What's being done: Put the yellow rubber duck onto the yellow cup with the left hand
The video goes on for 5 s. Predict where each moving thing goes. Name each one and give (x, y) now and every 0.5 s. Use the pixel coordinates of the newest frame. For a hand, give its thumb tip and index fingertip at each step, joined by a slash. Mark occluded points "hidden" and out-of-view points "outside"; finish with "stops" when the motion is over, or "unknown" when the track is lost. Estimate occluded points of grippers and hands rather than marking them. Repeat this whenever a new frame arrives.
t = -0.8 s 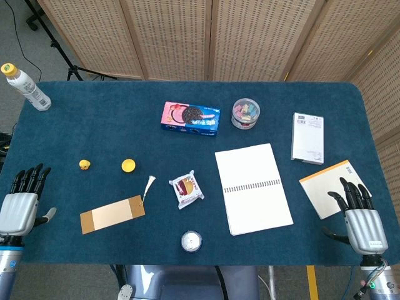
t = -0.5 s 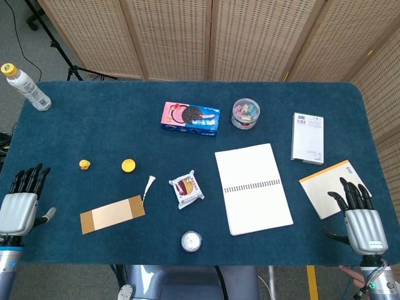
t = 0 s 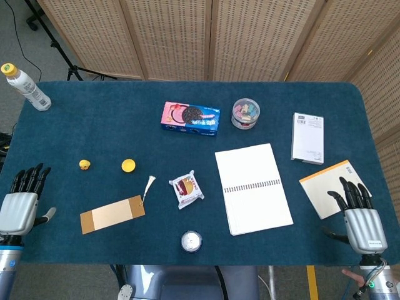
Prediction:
left robot hand: (54, 209)/(50, 168) (55, 210)/(51, 169) (55, 210)/(51, 169) (56, 207)/(52, 167) (59, 196)/(56, 157) (65, 184)/(66, 154) (70, 178)/(73, 155) (75, 175)/(78, 157) (78, 172)/(81, 157) (80, 170)/(83, 159) (81, 170)/(84, 159)

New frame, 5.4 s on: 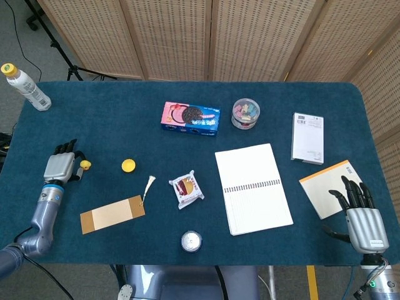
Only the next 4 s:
small yellow rubber duck: (86, 165) (87, 163) (96, 160) (113, 159) (124, 161) (127, 163) stops
left robot hand: (82, 168)/(85, 159) (83, 167)/(86, 158) (92, 165)/(94, 155) (109, 163)/(112, 154) (120, 165)/(123, 155) (124, 167)/(127, 158) (124, 169)/(127, 150) (105, 177)/(105, 143) (71, 194)/(66, 154)

